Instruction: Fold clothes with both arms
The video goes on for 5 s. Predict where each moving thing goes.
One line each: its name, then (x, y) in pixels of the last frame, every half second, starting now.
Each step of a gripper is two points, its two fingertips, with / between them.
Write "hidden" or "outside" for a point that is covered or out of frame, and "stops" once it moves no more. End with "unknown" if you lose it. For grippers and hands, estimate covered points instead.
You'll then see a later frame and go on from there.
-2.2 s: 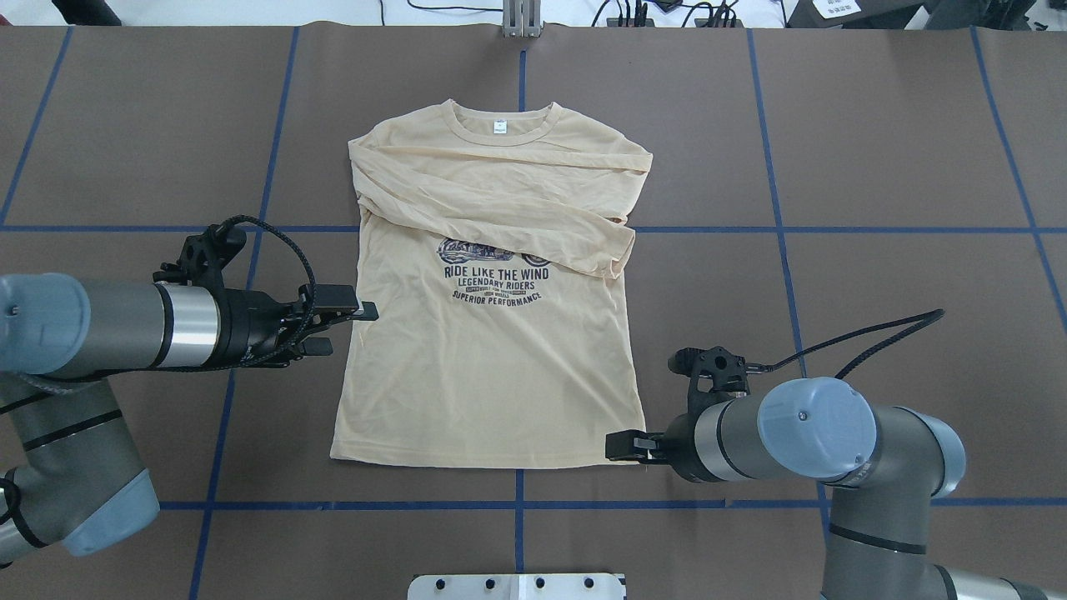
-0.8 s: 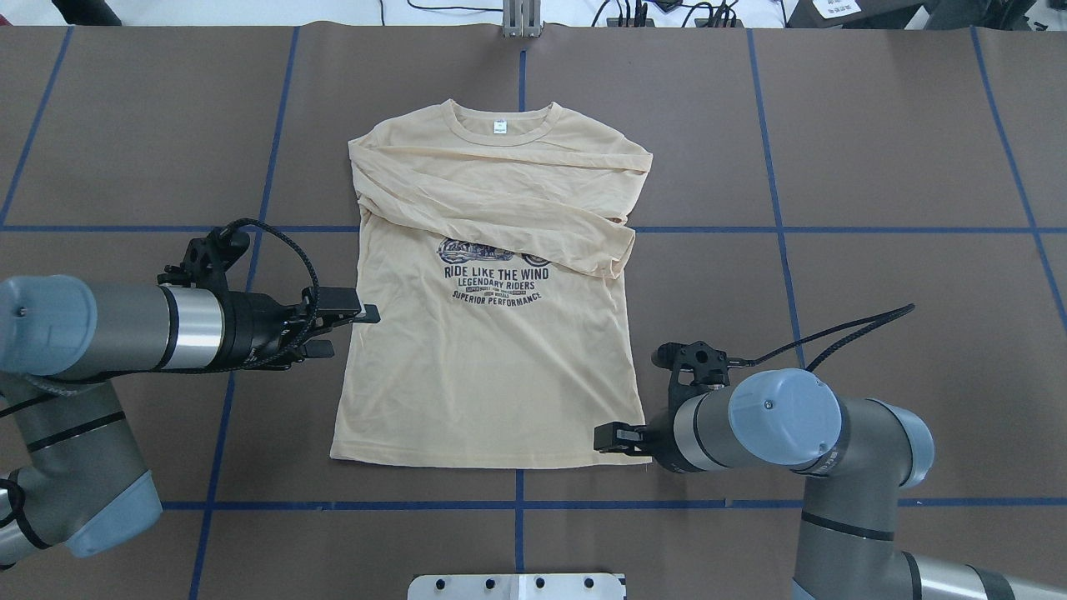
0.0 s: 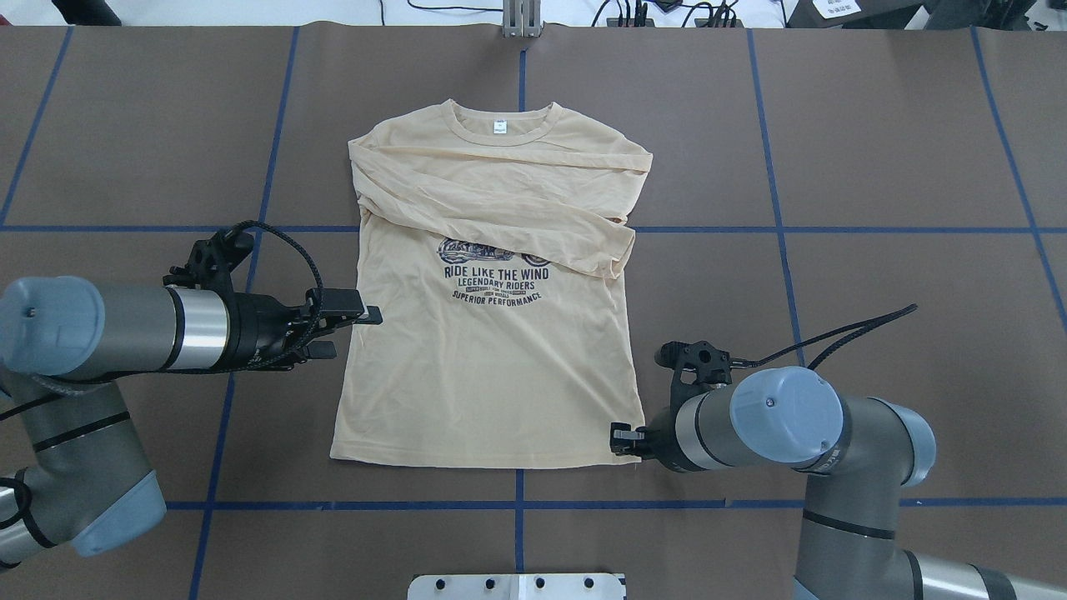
cream long-sleeve shirt: (495, 287) (495, 287) (495, 287) (495, 287) (495, 287) (496, 287) (496, 288) (502, 296) (516, 324) (520, 369) (522, 393)
robot's left gripper: (337, 347)/(379, 316) (340, 354)/(382, 324) (349, 404)/(391, 374) (320, 432)/(364, 403) (320, 451)/(365, 424) (334, 454)/(370, 433) (363, 443)/(364, 442) (365, 449)/(367, 448) (378, 479)/(379, 478) (371, 550)/(373, 549) (367, 585)/(369, 585)
robot's right gripper: (619, 448)/(640, 451) (628, 450)/(630, 450) (625, 447)/(627, 448) (624, 447)/(626, 447) (627, 446)/(629, 446) (629, 445)/(631, 445) (630, 445)/(631, 446) (657, 460)/(659, 460) (679, 485)/(681, 485) (691, 530)/(693, 530) (697, 548)/(700, 548)

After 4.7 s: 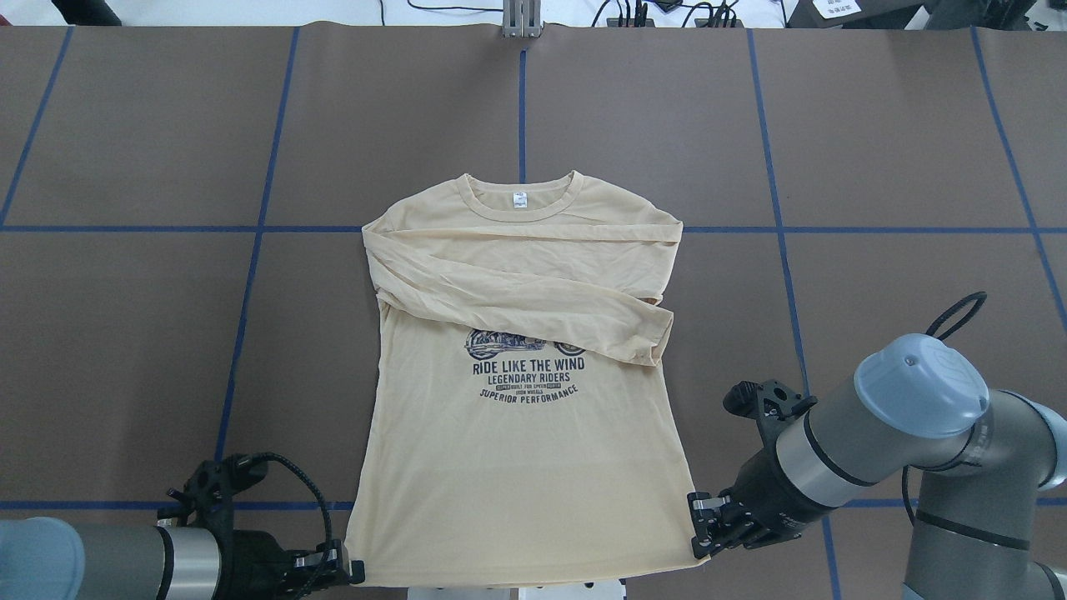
cream long-sleeve shirt: (522, 388) (522, 396) (523, 343) (524, 294) (522, 285) stops
robot's left gripper: (360, 573)/(362, 572) (379, 577)/(381, 576) (373, 429)/(375, 428) (387, 281)/(389, 280) (379, 232)/(381, 230) (356, 206)/(358, 205) (371, 200)/(373, 198) (398, 214)/(400, 213) (401, 220)/(403, 219) (396, 222)/(408, 213) (368, 215)/(409, 181)
robot's right gripper: (697, 552)/(699, 552) (696, 509)/(698, 509) (677, 383)/(679, 383) (678, 260)/(679, 261) (661, 214)/(663, 215) (659, 196)/(661, 197) (659, 192)/(660, 193) (657, 189)/(659, 190) (656, 184)/(657, 185) (643, 176)/(661, 185) (636, 168)/(685, 193)

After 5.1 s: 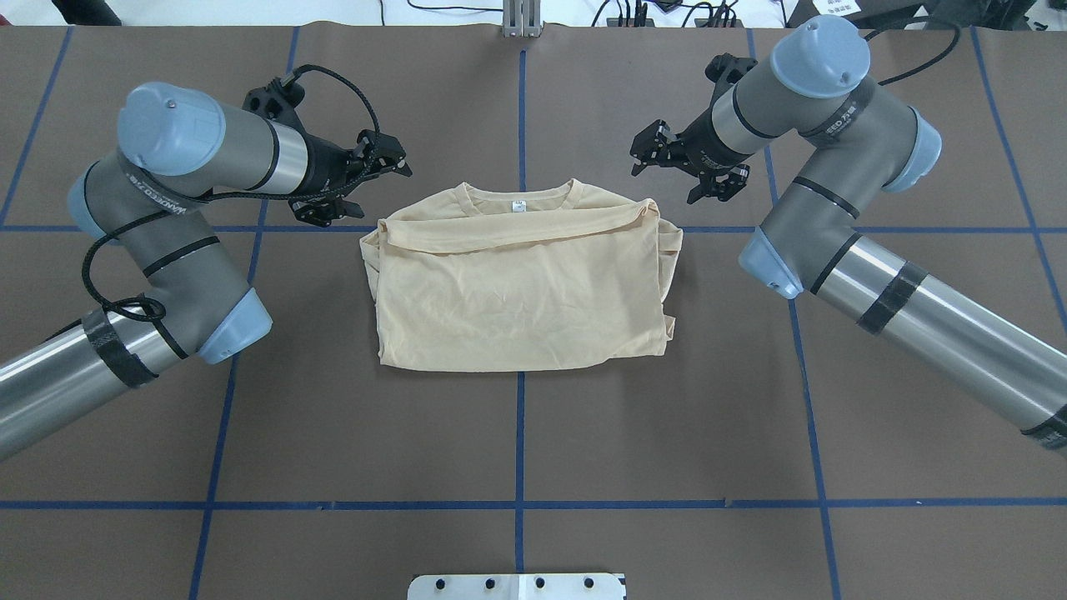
cream long-sleeve shirt: (523, 280) (523, 280) (523, 280) (523, 280) (525, 281) (534, 288) (548, 302) (585, 348) (598, 389) stops
robot's left gripper: (364, 210)/(408, 172) (368, 200)/(411, 160) (371, 198)/(414, 157) (367, 200)/(410, 159) (366, 201)/(409, 160) (367, 200)/(410, 159) (367, 199)/(410, 157) (363, 206)/(406, 165) (373, 238)/(417, 199) (409, 290)/(455, 256) (425, 296)/(471, 265)
robot's right gripper: (636, 173)/(687, 199) (644, 206)/(695, 227) (650, 218)/(697, 237) (648, 227)/(685, 241) (661, 235)/(665, 236) (673, 249)/(674, 250) (713, 312)/(716, 312) (724, 435)/(726, 436) (715, 476)/(731, 479) (700, 388)/(755, 403) (684, 347)/(740, 363)

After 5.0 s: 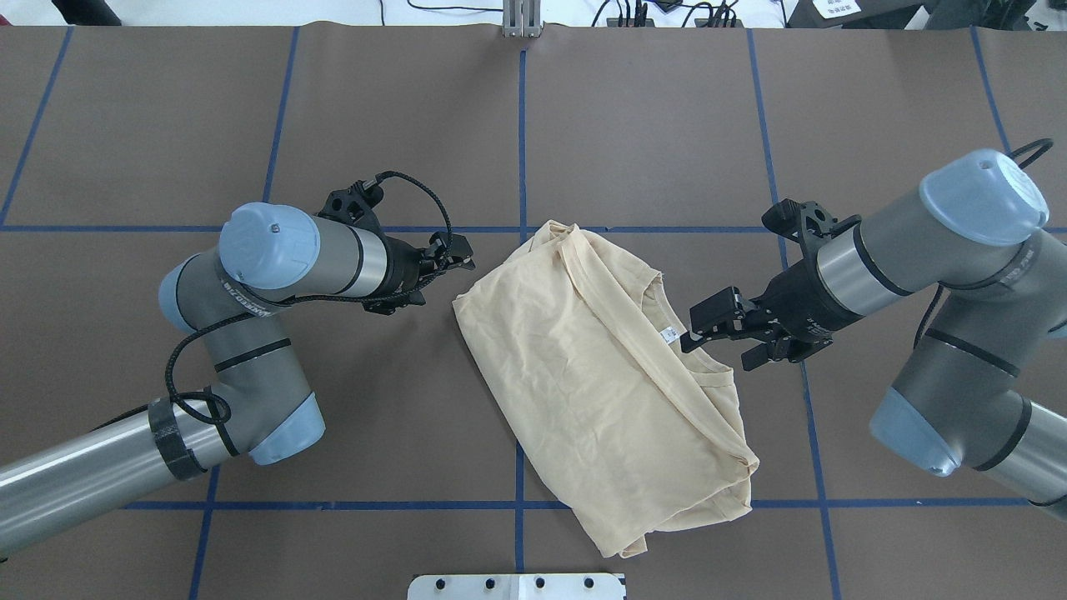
cream long-sleeve shirt: (602, 392) (602, 392) (602, 391) (601, 385) (600, 379) (550, 336) (521, 299) (509, 282) stops
robot's left gripper: (425, 296)/(471, 264) (440, 311)/(484, 282) (454, 313)/(493, 287) (467, 306)/(487, 293) (461, 264)/(461, 263) (434, 213)/(434, 213) (435, 161)/(435, 160) (429, 139)/(430, 138) (410, 139)/(445, 117) (352, 186)/(397, 158) (302, 218)/(346, 191)
robot's right gripper: (684, 347)/(741, 363) (684, 338)/(741, 355) (689, 330)/(745, 348) (690, 328)/(746, 346) (691, 326)/(747, 344) (695, 317)/(751, 336) (699, 308)/(755, 328) (698, 301)/(753, 320) (665, 295)/(721, 310) (610, 320)/(672, 322) (564, 352)/(627, 336)

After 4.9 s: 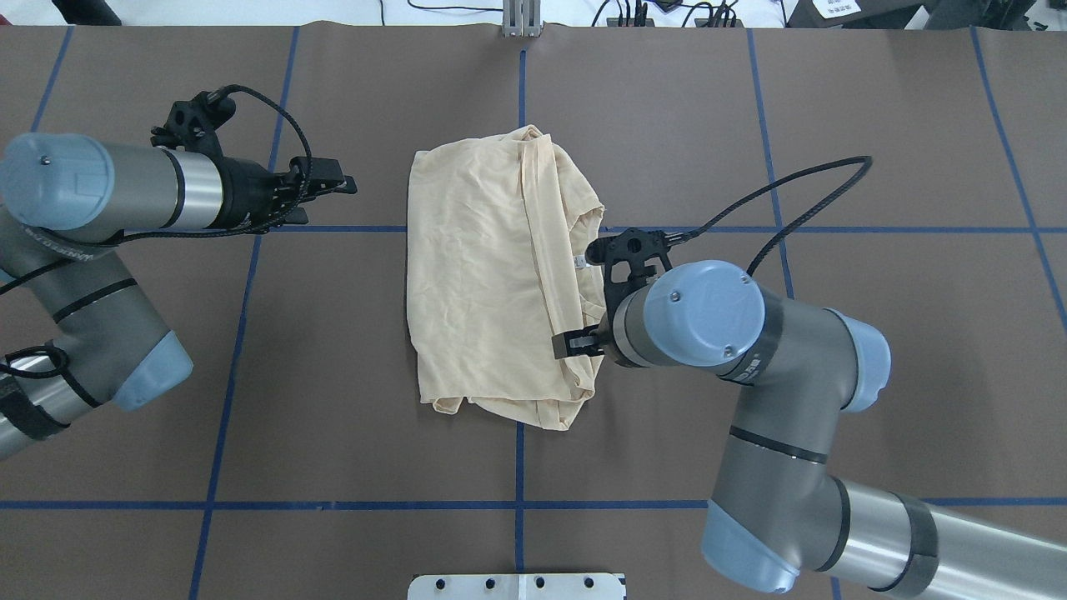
robot's left gripper: (311, 213)/(355, 186) (295, 223)/(339, 195) (296, 224)/(340, 197) (299, 226)/(343, 199) (304, 230)/(348, 202) (310, 236)/(354, 209) stops
robot's right gripper: (574, 344)/(639, 334) (551, 363)/(611, 342) (562, 379)/(618, 353) (569, 377)/(625, 350) (591, 356)/(646, 330) (642, 329)/(696, 303) (595, 285)/(652, 259) (528, 242)/(579, 219) (532, 236)/(563, 222) (539, 238)/(564, 227) (554, 234)/(554, 234)

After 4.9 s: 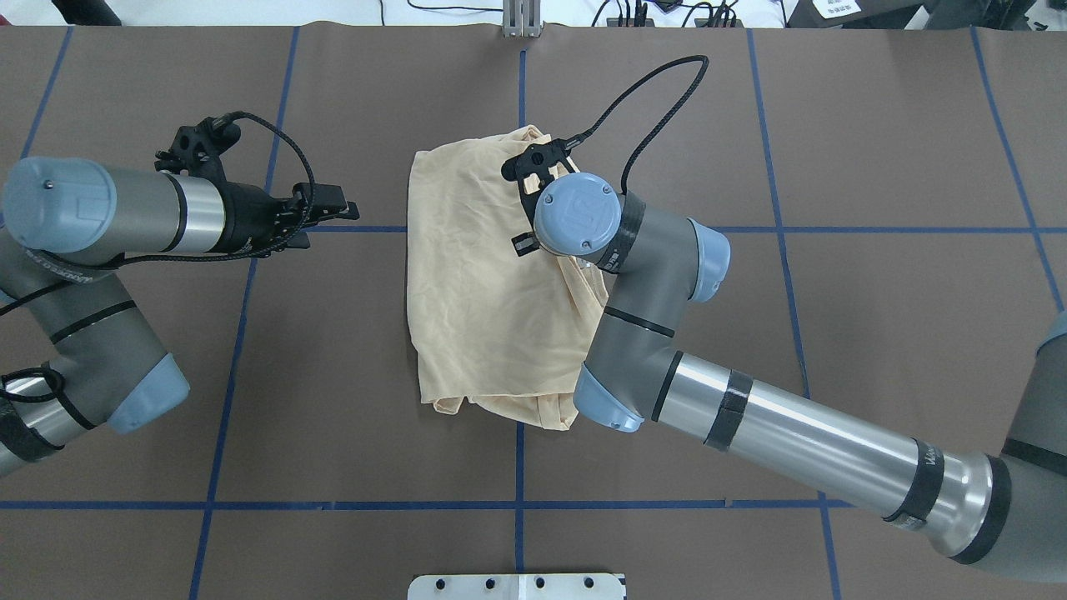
cream long-sleeve shirt: (509, 280) (509, 280) (534, 277) stops
robot's right gripper: (551, 235)/(556, 232) (562, 229)/(562, 228) (626, 222)/(628, 221) (622, 211)/(654, 199) (573, 179)/(629, 159) (555, 174)/(607, 153) (559, 180)/(611, 159) (565, 183)/(616, 162) (583, 171)/(635, 151) (630, 147)/(681, 125) (646, 116)/(699, 95)

